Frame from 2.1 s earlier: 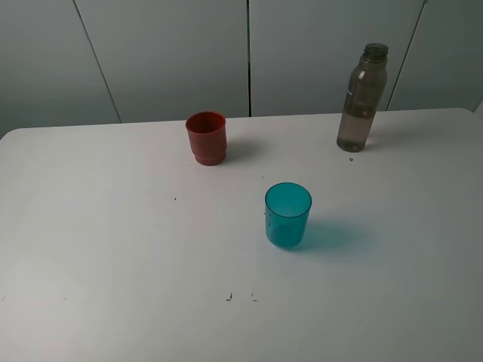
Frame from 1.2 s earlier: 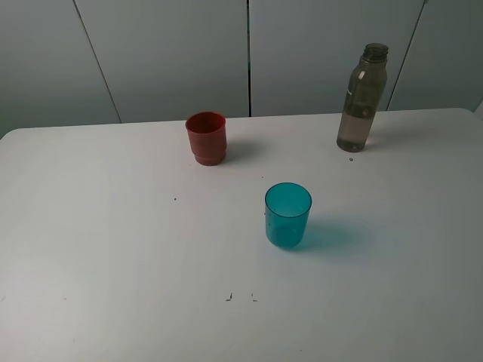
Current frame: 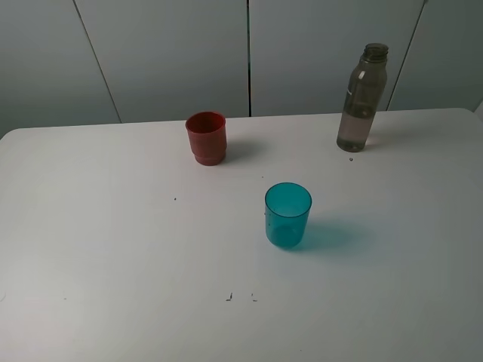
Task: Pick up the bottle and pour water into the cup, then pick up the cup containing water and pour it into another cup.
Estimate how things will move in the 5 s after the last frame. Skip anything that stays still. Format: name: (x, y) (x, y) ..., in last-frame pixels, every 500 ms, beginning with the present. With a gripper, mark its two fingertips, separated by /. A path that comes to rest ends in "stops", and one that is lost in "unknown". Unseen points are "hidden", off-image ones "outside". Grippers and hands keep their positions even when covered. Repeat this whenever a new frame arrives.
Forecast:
black robot gripper: outside outside outside outside (358, 138)/(402, 115) (346, 146)/(388, 125) (339, 140)/(380, 123) (338, 128)/(379, 113) (334, 123)/(375, 109) (329, 122)/(370, 109) (329, 120)/(370, 106)

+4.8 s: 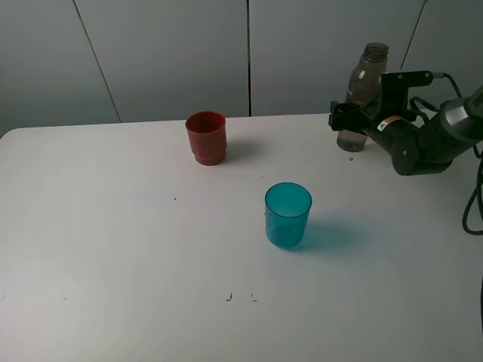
smoky transparent bottle: (362, 99) (362, 99) (362, 99) (360, 99) (358, 104) (357, 108) (354, 114) (346, 124) (341, 131) stops
black robot gripper: (330, 118)/(371, 106) (329, 121)/(369, 107) (329, 119)/(368, 107) (328, 120)/(363, 108) (327, 122)/(362, 108) (327, 124)/(360, 109) (325, 129)/(357, 111) (319, 139)/(351, 110) (315, 146)/(343, 108) (322, 149)/(334, 106) (323, 151)/(330, 107)

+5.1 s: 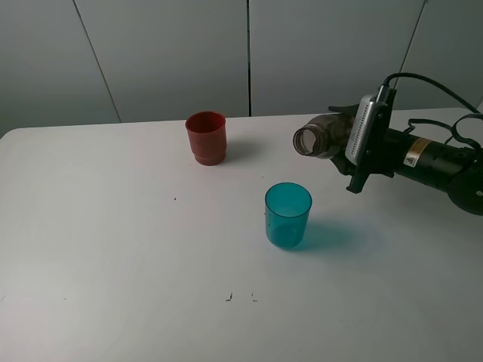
smoky transparent bottle: (339, 135) (339, 148) (337, 148) (336, 147) (335, 143) (334, 142) (335, 139) (335, 131) stops
black robot gripper: (323, 152)/(329, 108) (324, 167)/(326, 121) (323, 167)/(322, 123) (324, 166)/(320, 123) (326, 160)/(321, 116) (327, 159)/(320, 115) (330, 156)/(321, 111) (332, 149)/(322, 103) stops

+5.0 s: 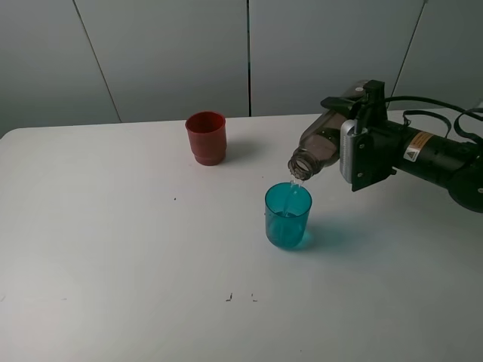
smoky transparent bottle: (334, 129) (332, 127) (332, 126) (331, 125) (331, 125) (331, 125) (334, 119) (351, 96) (358, 78) (339, 84) (332, 92)
black robot gripper: (334, 147)/(321, 103) (334, 145)/(318, 100) (334, 143)/(316, 100) (333, 143)/(316, 99) (326, 143)/(316, 98) (319, 143)/(317, 98) (315, 137)/(323, 95) (325, 110)/(346, 87) (329, 88)/(359, 80) (312, 94)/(339, 85) (307, 102)/(332, 92)

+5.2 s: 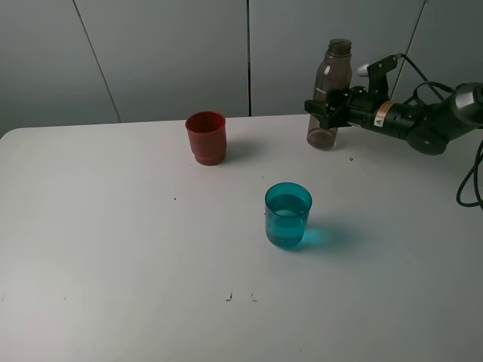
black robot gripper: (305, 105)/(330, 94) (303, 108)/(328, 97) (303, 108)/(328, 97) (298, 117)/(329, 102) (309, 135)/(340, 116) (331, 145)/(368, 125) (357, 154)/(402, 133) (381, 163)/(433, 142) (385, 180)/(444, 161) (354, 213)/(409, 185) (332, 230)/(382, 192)

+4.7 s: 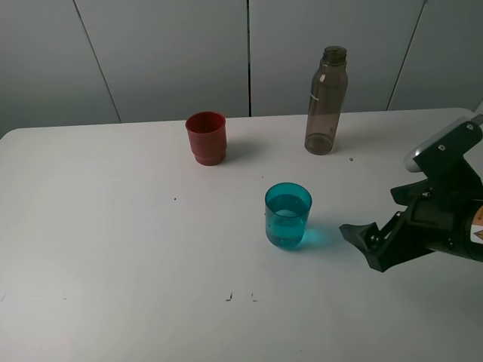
black robot gripper: (340, 228)/(391, 192) (326, 231)/(375, 191) (296, 257)/(337, 214) (283, 247)/(323, 205) (271, 239)/(309, 199) (268, 242)/(306, 203) (269, 243)/(305, 202) (268, 242)/(304, 198) (262, 233)/(298, 191) (261, 229)/(295, 191) (260, 226)/(292, 192)

